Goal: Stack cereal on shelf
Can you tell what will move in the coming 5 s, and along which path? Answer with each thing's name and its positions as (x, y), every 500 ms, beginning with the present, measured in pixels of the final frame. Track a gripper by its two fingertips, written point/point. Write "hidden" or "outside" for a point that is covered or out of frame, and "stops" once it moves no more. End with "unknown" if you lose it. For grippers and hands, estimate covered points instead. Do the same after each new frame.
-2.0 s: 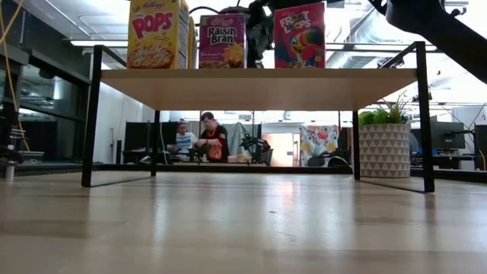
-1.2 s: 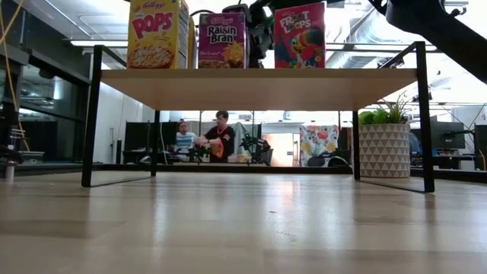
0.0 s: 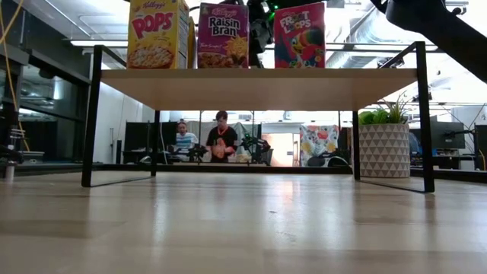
robot's right gripper: (226, 63)/(226, 63) (224, 59)/(224, 59) (218, 59)/(218, 59) (243, 18)/(243, 18) (263, 21)/(263, 21) (260, 22)/(260, 22) (257, 32)/(257, 32) (254, 35)/(254, 35) (253, 31)/(253, 31) (253, 27)/(253, 27) (250, 26)/(250, 26)

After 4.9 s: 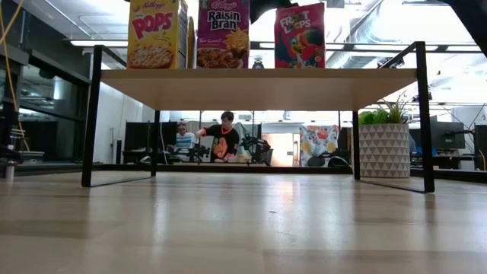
robot's right gripper: (250, 24)/(250, 24) (263, 7)/(263, 7) (287, 26)/(287, 26) (288, 55)/(288, 55) (282, 67)/(282, 67) (286, 64)/(286, 64) (283, 80)/(283, 80) (289, 71)/(289, 71) (285, 72)/(285, 72) (274, 60)/(274, 60) (314, 21)/(314, 21)

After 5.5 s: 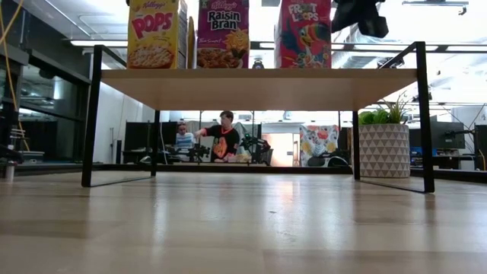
robot's left gripper: outside outside outside outside outside outside outside (123, 15)/(123, 15) stops
robot's right gripper: (329, 31)/(329, 31) (324, 52)/(324, 52) (318, 46)/(318, 46) (346, 55)/(346, 55) (342, 52)/(342, 52) (332, 19)/(332, 19) (326, 11)/(326, 11) outside outside (380, 31)/(380, 31) (373, 74)/(373, 74)

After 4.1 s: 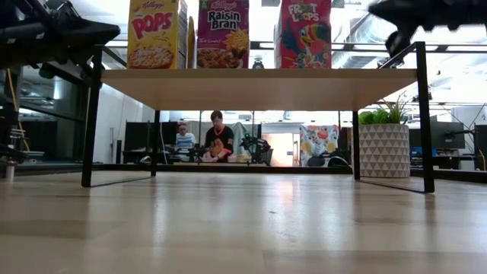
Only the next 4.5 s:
robot's right gripper: (367, 6)/(367, 6) (377, 40)/(377, 40) (373, 74)/(373, 74) stops

